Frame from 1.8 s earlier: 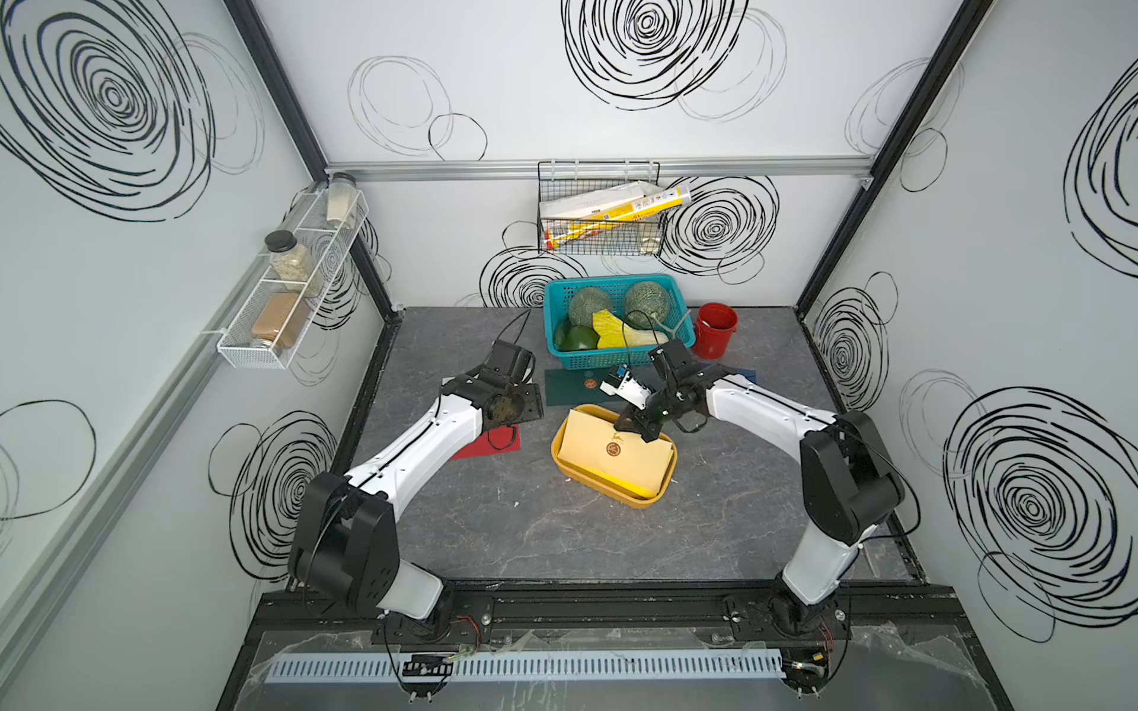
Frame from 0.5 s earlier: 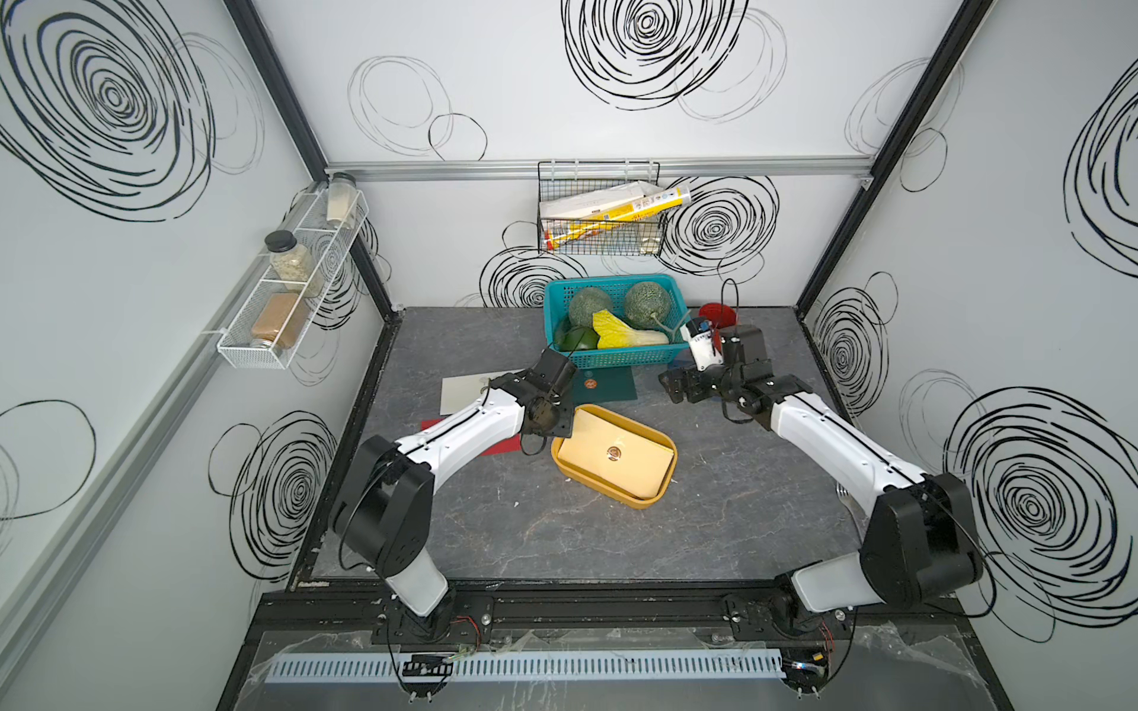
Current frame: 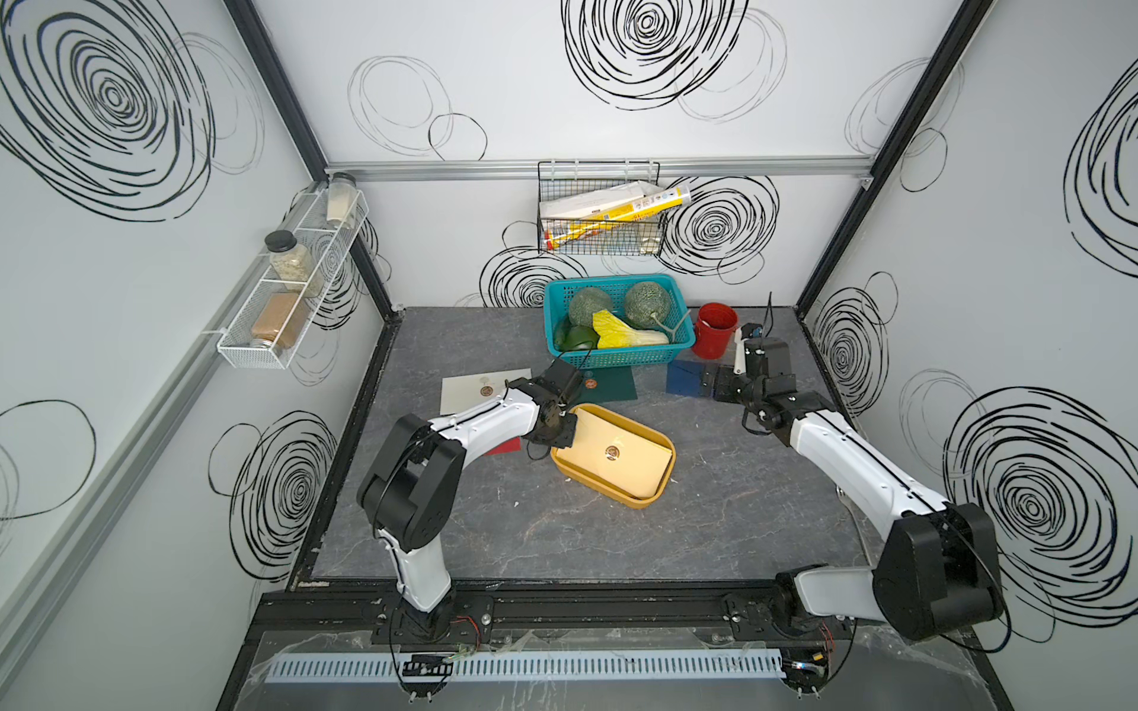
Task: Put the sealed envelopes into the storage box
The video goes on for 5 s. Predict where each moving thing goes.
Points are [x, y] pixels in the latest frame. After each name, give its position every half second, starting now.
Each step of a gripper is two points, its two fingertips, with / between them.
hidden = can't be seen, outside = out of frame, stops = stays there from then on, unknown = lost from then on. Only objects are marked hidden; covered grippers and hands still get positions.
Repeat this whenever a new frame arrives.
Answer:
yellow storage box: [612, 457] [622, 450] [622, 441] [601, 425] [601, 408] [620, 401] [655, 403] [688, 404] [701, 405] stops
tan envelope: [613, 455] [623, 449] [622, 439] [601, 423] [601, 406] [620, 399] [655, 402] [687, 403] [699, 403] stops
blue envelope: [711, 382] [711, 382] [711, 383] [711, 384] [707, 421] [693, 460] [679, 478] [670, 479] [654, 478] [634, 480] [623, 483]
left gripper: [564, 444]/[574, 432] [570, 451]/[581, 440] [568, 451]/[579, 443] [549, 441]/[560, 434] [548, 426]/[558, 419] [566, 414]/[578, 408] [604, 410]/[616, 404] [637, 408]/[651, 402] [621, 405]/[630, 393] [584, 426]/[587, 407] [586, 468]/[588, 448]
right gripper: [717, 375]/[717, 398] [711, 370]/[712, 389] [708, 370]/[710, 385] [709, 380]/[713, 395] [699, 419]/[702, 436] [681, 461]/[684, 477] [666, 482]/[670, 499] [657, 487]/[660, 506] [639, 490]/[644, 509] [621, 490]/[627, 511] [629, 489]/[633, 511]

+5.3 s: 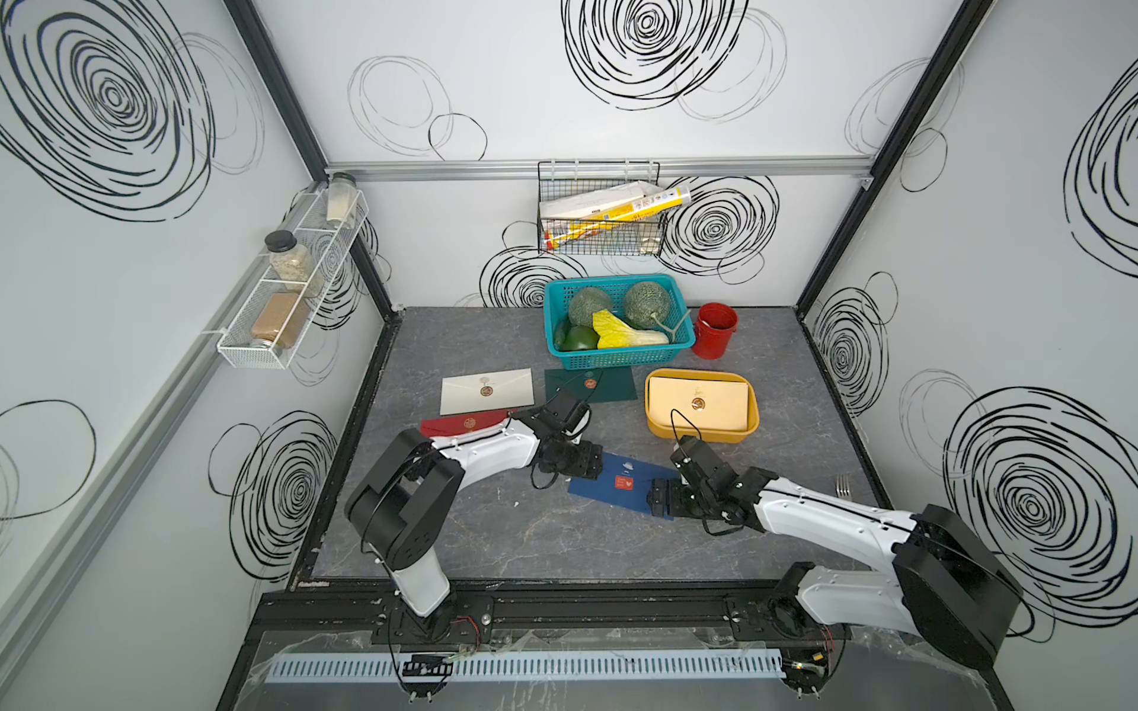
right gripper: [649, 492]/[653, 512] [638, 479]/[642, 498] [633, 473]/[637, 489] [628, 469]/[631, 485] [623, 465]/[626, 480] [628, 464]/[632, 480] [627, 445]/[639, 461] [617, 439]/[635, 452] [607, 444]/[622, 453] stops

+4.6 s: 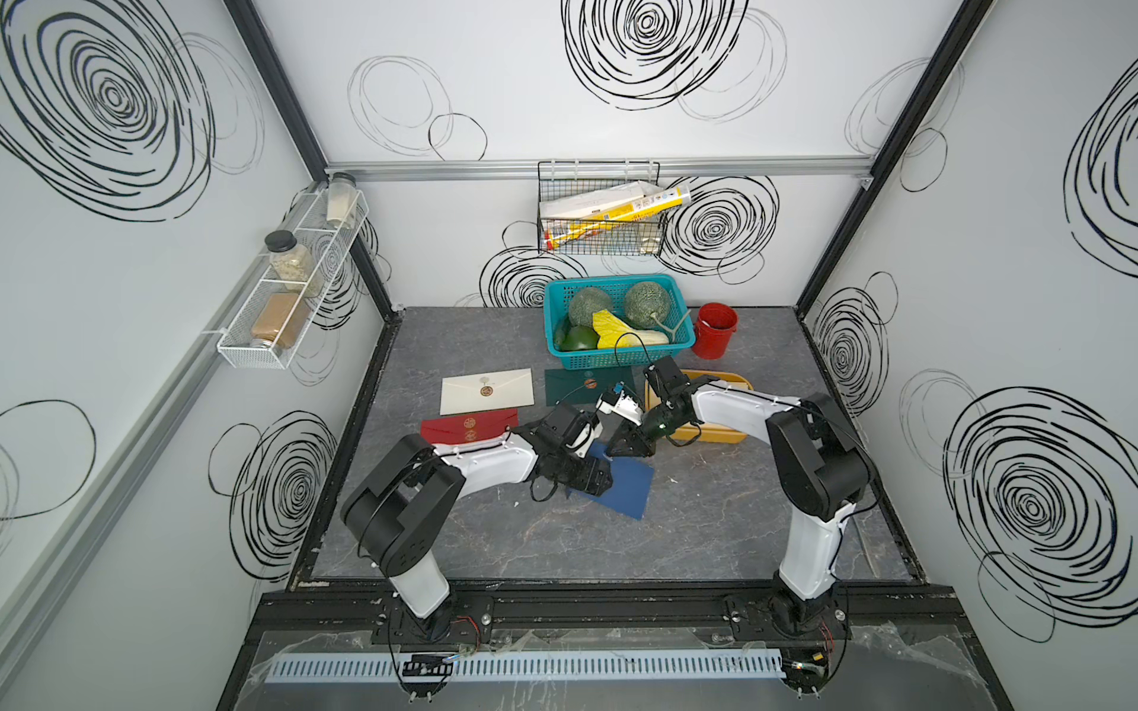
yellow storage box: [701, 405] [701, 405] [701, 405] [701, 405] [702, 405] [700, 407] [668, 425] [624, 451] [605, 467] stops
tan envelope: [699, 403] [699, 403] [699, 403] [699, 403] [700, 403] [698, 406] [667, 423] [624, 449] [605, 466] stops
blue envelope: [608, 478] [604, 481] [612, 448] [689, 378] [727, 359] [730, 364] [695, 380] [649, 408] [628, 439] [609, 456] [608, 464]
left gripper: [603, 491]/[610, 476] [591, 483]/[598, 467] [565, 419]/[564, 398] [609, 422]/[606, 400] [649, 422]/[657, 410] [653, 422]/[667, 417] [619, 434]/[632, 428] [572, 455]/[585, 448] [541, 463]/[550, 453] [517, 436]/[512, 415] [522, 441]/[519, 422]
right gripper: [606, 448]/[617, 457] [606, 451]/[616, 458] [619, 428]/[626, 435] [699, 375]/[703, 385] [734, 365]/[736, 375] [736, 370]/[738, 380] [706, 378]/[710, 388] [662, 396]/[670, 404] [637, 423]/[645, 430] [614, 434]/[624, 441] [617, 429]/[634, 440]

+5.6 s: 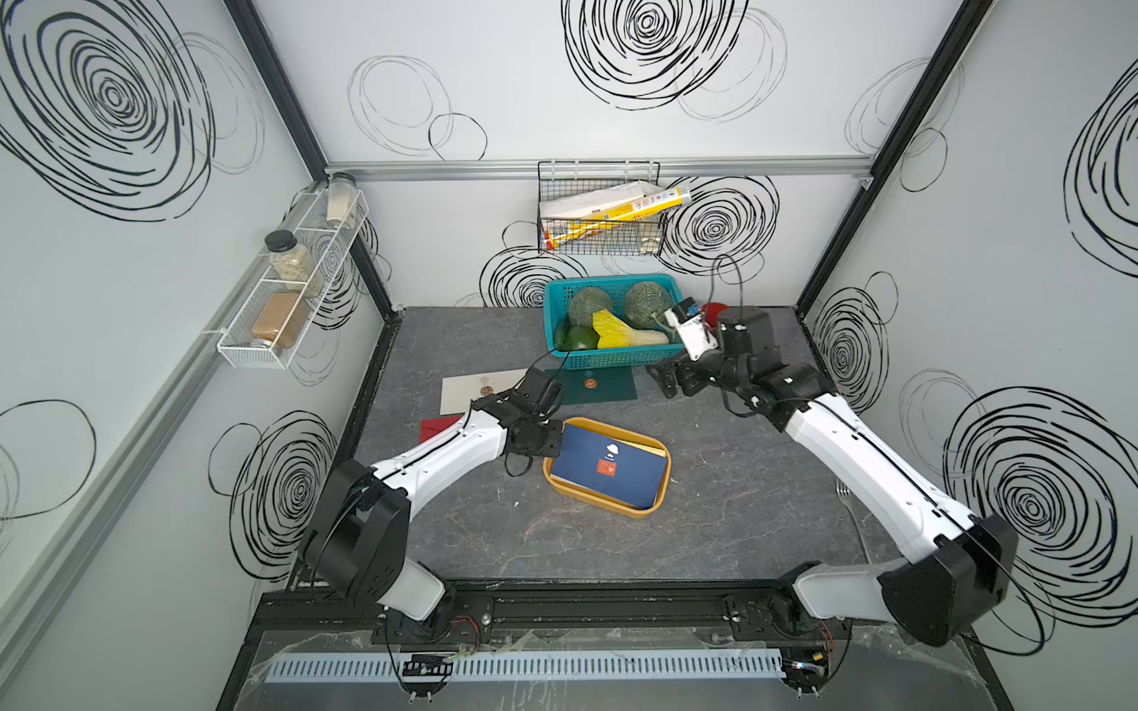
yellow storage box: [606, 467] [610, 466] [643, 445] [699, 418] [709, 411] stops
blue envelope: [608, 466] [612, 464] [643, 444] [695, 417] [706, 409] stops
left gripper: [548, 455]/[560, 446] [555, 460]/[567, 453] [588, 449]/[600, 444] [650, 427]/[662, 422] [647, 419]/[659, 411] [592, 397]/[602, 386] [585, 395]/[596, 386] [585, 396]/[595, 388] [585, 399]/[593, 392] [585, 402]/[594, 394] [590, 407]/[600, 400]
right gripper: [649, 370]/[669, 395] [686, 405]/[690, 432] [722, 383]/[719, 412] [740, 362]/[731, 391] [736, 363]/[730, 390] [700, 372]/[703, 400] [685, 373]/[690, 402] [672, 380]/[678, 409] [662, 386]/[670, 415] stops

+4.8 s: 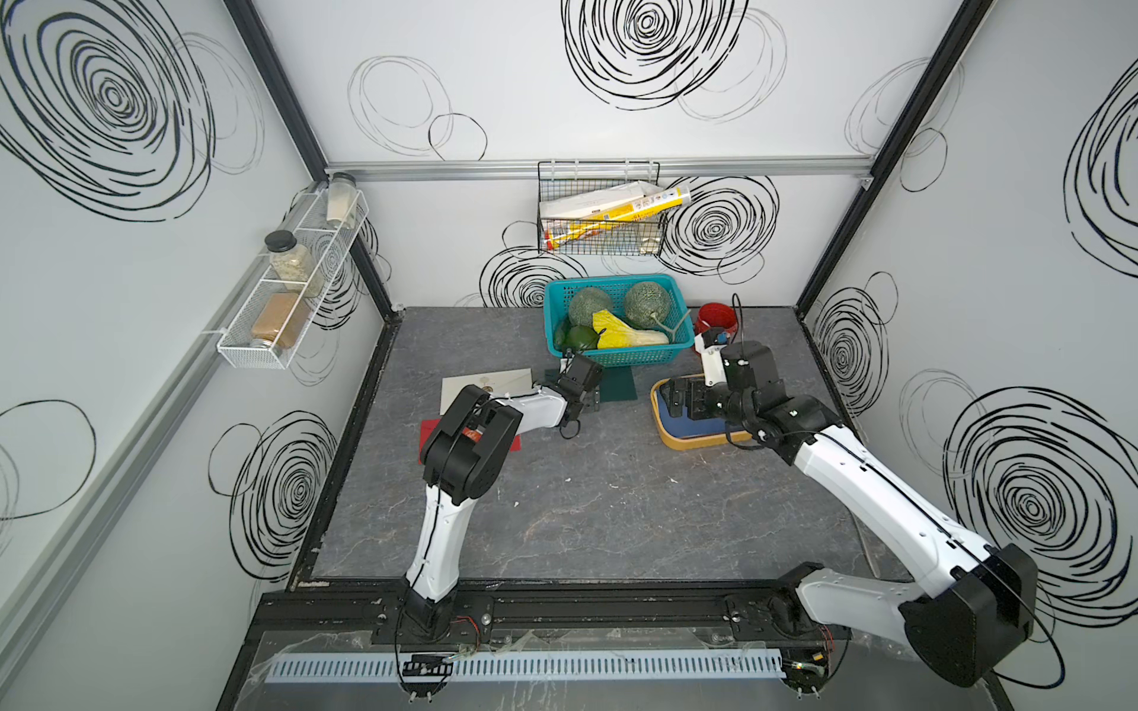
dark green envelope: [590, 386] [590, 387] [594, 428] [588, 464] [584, 471] [584, 470] [586, 466] [587, 460] stops
left gripper: [589, 405]/[597, 398] [592, 411]/[603, 403] [596, 455]/[606, 446] [586, 493]/[595, 482] [574, 480]/[575, 462] [565, 480]/[564, 463] [572, 477]/[570, 459] [575, 475]/[573, 458] [577, 477]/[576, 459] [579, 478]/[579, 462] [577, 443]/[580, 427]
right gripper: [662, 387]/[670, 416] [662, 380]/[672, 409] [665, 384]/[676, 412] [646, 451]/[657, 477] [628, 468]/[637, 491] [609, 469]/[617, 488] [601, 473]/[610, 491] [597, 473]/[607, 490] [595, 469]/[604, 485] [593, 460]/[599, 476] [591, 461]/[597, 479]

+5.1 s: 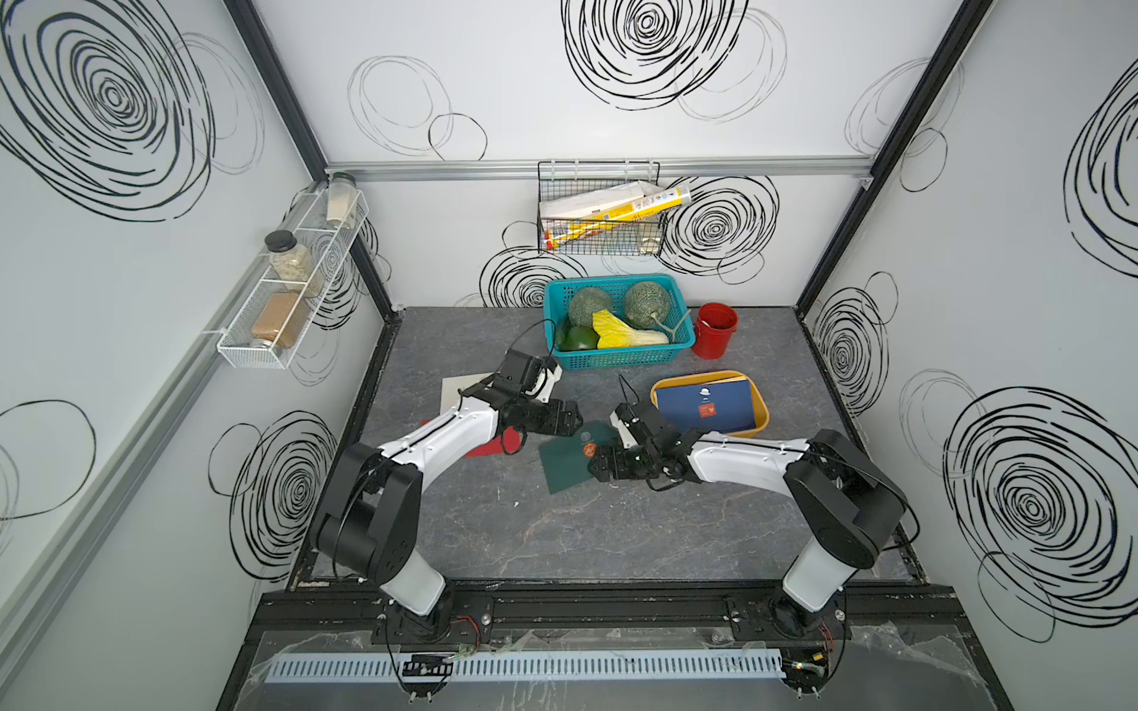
yellow storage box: [708, 411] [708, 411] [708, 411] [708, 411] [708, 411] [708, 411] [708, 411] [704, 412] [681, 425] [646, 447] [643, 451]
blue envelope: [706, 409] [706, 409] [706, 409] [706, 409] [706, 409] [706, 409] [706, 409] [702, 411] [680, 423] [645, 447] [641, 451]
dark green envelope: [587, 455] [587, 455] [588, 458] [590, 462] [593, 468] [597, 451] [593, 432] [596, 425] [616, 415] [635, 430] [636, 429]
left gripper: [576, 434]/[580, 418] [580, 443]/[587, 428] [587, 443]/[596, 432] [587, 449]/[595, 439] [587, 451]/[594, 442] [590, 439]/[597, 430] [587, 426]/[596, 415] [592, 420]/[601, 409] [609, 410]/[618, 399] [630, 421]/[639, 410] [631, 417]/[640, 406]
right gripper: [590, 462]/[597, 480] [590, 464]/[599, 482] [593, 467]/[603, 485] [597, 467]/[609, 486] [603, 467]/[617, 487] [673, 389]/[680, 413] [741, 387]/[741, 409] [760, 404]/[755, 422] [733, 408]/[732, 426] [700, 420]/[702, 438] [696, 423]/[698, 440]

